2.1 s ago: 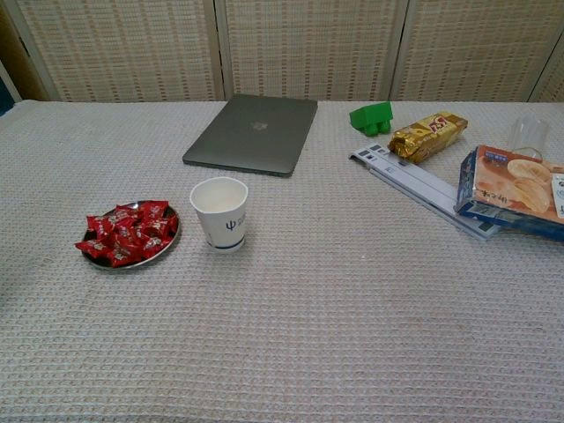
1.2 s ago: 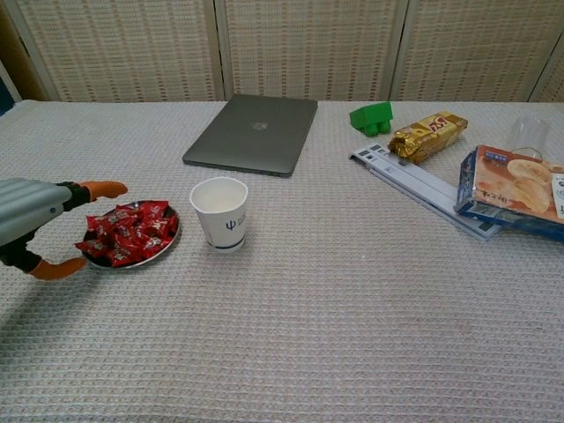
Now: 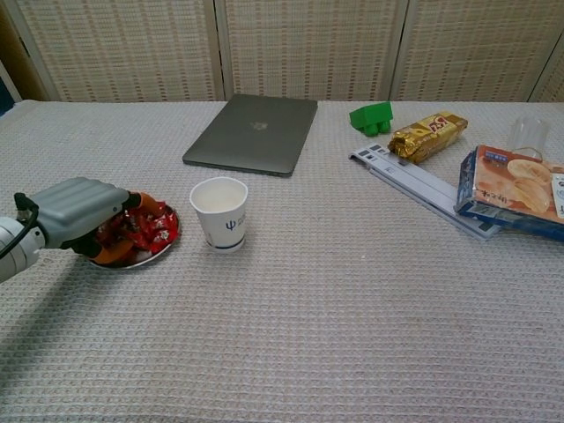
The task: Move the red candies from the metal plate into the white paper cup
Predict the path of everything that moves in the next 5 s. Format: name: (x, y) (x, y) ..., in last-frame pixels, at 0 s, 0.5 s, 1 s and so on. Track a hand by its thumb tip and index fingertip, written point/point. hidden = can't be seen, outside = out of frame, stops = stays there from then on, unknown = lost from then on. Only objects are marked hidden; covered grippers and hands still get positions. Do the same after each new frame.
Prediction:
red wrapped candy: (145, 217) (135, 219) (130, 217) (123, 198) (163, 165) (217, 168) (231, 181) (229, 188) (225, 190) (221, 195) hidden
red wrapped candy: (118, 232) (110, 234) (106, 237) (104, 239) (104, 239) (104, 239) (104, 239) hidden (104, 239) stops
red wrapped candy: (103, 240) (97, 244) (93, 255) stops
left robot hand: (132, 242)/(162, 214) (130, 241)/(149, 219) (130, 234)/(145, 216) (121, 207)/(137, 197) (161, 176)/(177, 168) (216, 179)/(232, 170) (230, 192)/(243, 186) (226, 199)/(240, 195) (223, 199)/(239, 192) (219, 202)/(244, 176) (214, 198)/(247, 157)

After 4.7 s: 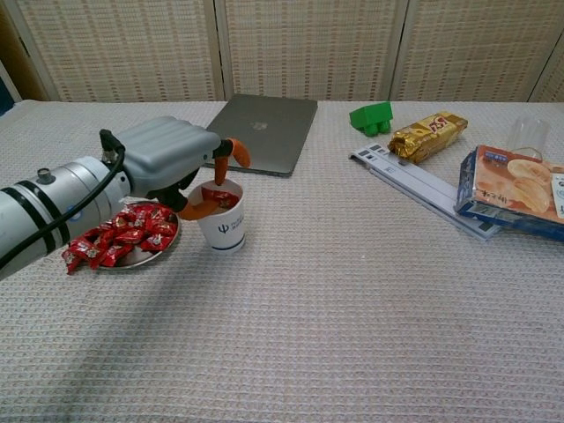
red wrapped candy: (104, 239) (104, 239) (104, 239) (104, 239) (100, 241) (107, 250) (106, 249) (104, 246) (112, 227) (174, 191) (237, 183)
red wrapped candy: (72, 259) (72, 259) (72, 259) (72, 259) (70, 257) (69, 260) (64, 261) stops
red wrapped candy: (91, 253) (91, 253) (91, 253) (91, 253) (89, 249) (86, 250) (81, 250) (76, 251) stops
red wrapped candy: (115, 255) (115, 255) (115, 255) (115, 255) (115, 255) (130, 255) (127, 254) stops
left robot hand: (217, 204)/(248, 166) (212, 195)/(246, 152) (144, 232)/(180, 183) (89, 263)/(126, 211) (93, 261)/(123, 227) (101, 262)/(121, 239) (100, 259)/(115, 239) (99, 254)/(111, 238) (108, 235)/(118, 220) (170, 198)/(178, 183) (233, 191)/(240, 177)

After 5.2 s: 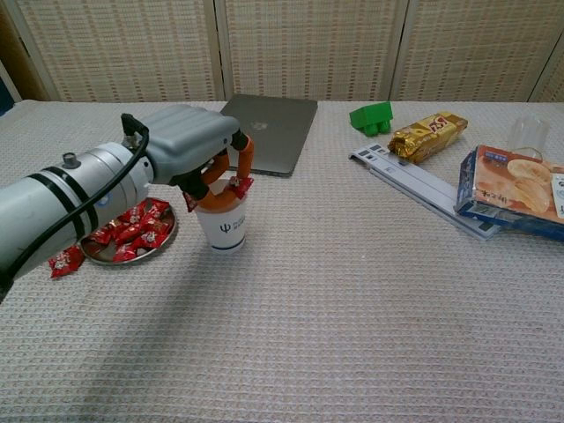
round metal plate: (128, 231) (128, 231) (128, 231) (128, 231) (128, 231) (128, 231) (128, 231) (128, 231) (128, 231) (119, 236) (116, 239)
red wrapped candy: (240, 186) (233, 191) (241, 183) (244, 183) (227, 198) (221, 210) stops
red wrapped candy: (60, 263) (60, 263) (60, 263) (60, 263) (60, 263) (60, 263) (60, 263) (60, 263) (58, 262) (49, 262) (46, 261)
red wrapped candy: (73, 252) (73, 252) (73, 252) (73, 252) (73, 252) (73, 252) (73, 252) (73, 252) (72, 253) (62, 258) (58, 258)
red wrapped candy: (125, 253) (125, 253) (125, 253) (125, 253) (125, 253) (125, 253) (125, 253) (125, 253) (125, 253) (109, 260) (103, 262)
red wrapped candy: (151, 239) (151, 239) (151, 239) (151, 239) (151, 239) (151, 239) (151, 239) (151, 239) (151, 239) (139, 247) (135, 251)
left robot hand: (235, 194)/(242, 180) (230, 199)/(237, 185) (236, 192)/(245, 178) (238, 190)/(247, 176) (224, 198)/(243, 176) (180, 208)/(214, 172) (77, 236)/(112, 189) (37, 264)/(71, 212) (52, 275)/(86, 228) (57, 274)/(80, 248) (50, 271)/(73, 244)

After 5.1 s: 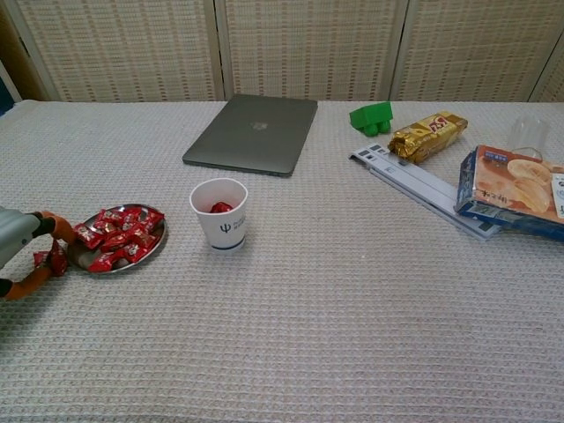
red wrapped candy: (46, 261) (36, 264) (35, 269) (33, 267) (29, 263) (67, 228) (172, 174) (206, 185) (206, 191) (211, 205) (211, 208)
red wrapped candy: (57, 258) (55, 260) (58, 263) (53, 265) (52, 257) (87, 223) (192, 171) (227, 186) (228, 207) stops
left robot hand: (49, 271)/(72, 241) (30, 276)/(50, 251) (28, 280)/(52, 257) (34, 277)/(48, 259) (39, 273)/(44, 253) (76, 238)/(81, 215) (179, 187)/(186, 161) (213, 196)/(224, 173) (210, 196)/(227, 178) (212, 200)/(241, 166) (203, 219)/(245, 160)

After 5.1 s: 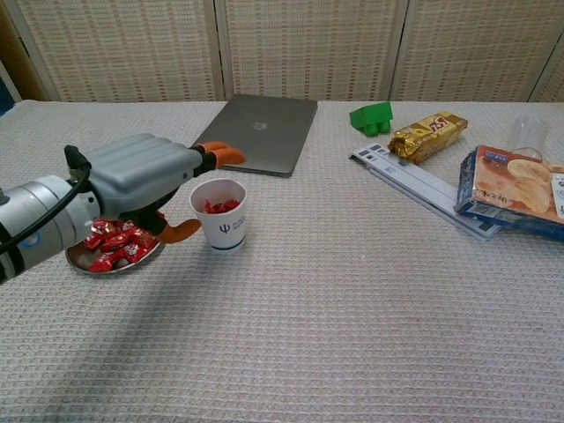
white paper cup: (221, 216) (221, 216) (218, 213) (204, 184) (199, 181) stops
red wrapped candy: (221, 210) (221, 210) (216, 206) (201, 178) (196, 178) hidden hidden hidden hidden hidden hidden
red wrapped candy: (211, 208) (211, 208) (200, 204) (186, 175) (184, 175) stops
red wrapped candy: (229, 206) (229, 206) (228, 204) (213, 175) (207, 175) stops
red wrapped candy: (152, 219) (152, 219) (152, 219) (152, 219) (152, 219) (152, 219) (152, 219) (150, 223) (134, 238) (133, 234) (137, 200)
red wrapped candy: (135, 251) (135, 251) (135, 251) (135, 251) (135, 251) (135, 251) (135, 251) (135, 251) (129, 257) (125, 258) (123, 256)
left robot hand: (200, 223)/(245, 160) (216, 226)/(257, 168) (218, 217)/(258, 157) (206, 188)/(239, 135) (187, 192)/(221, 141) (128, 205)/(160, 151) (126, 244)/(159, 200) (120, 245)/(153, 215) (121, 245)/(137, 232) (123, 242)/(137, 228) (130, 206)/(140, 196)

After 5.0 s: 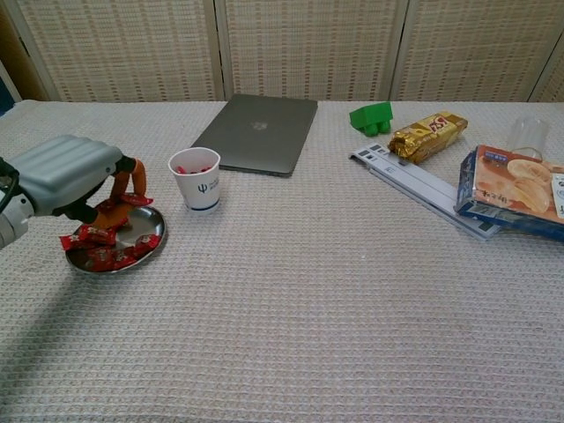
red wrapped candy: (137, 200) (202, 154) (213, 155) (209, 156) (206, 159) stops
left robot hand: (130, 206)/(140, 196) (195, 160)/(204, 149) (208, 160)/(216, 150) (203, 162)/(211, 151) (205, 161)/(223, 136) (194, 168)/(225, 124) (126, 208)/(162, 148) (75, 245)/(113, 190) (87, 254)/(120, 216) (85, 252)/(105, 232) (88, 254)/(95, 244)

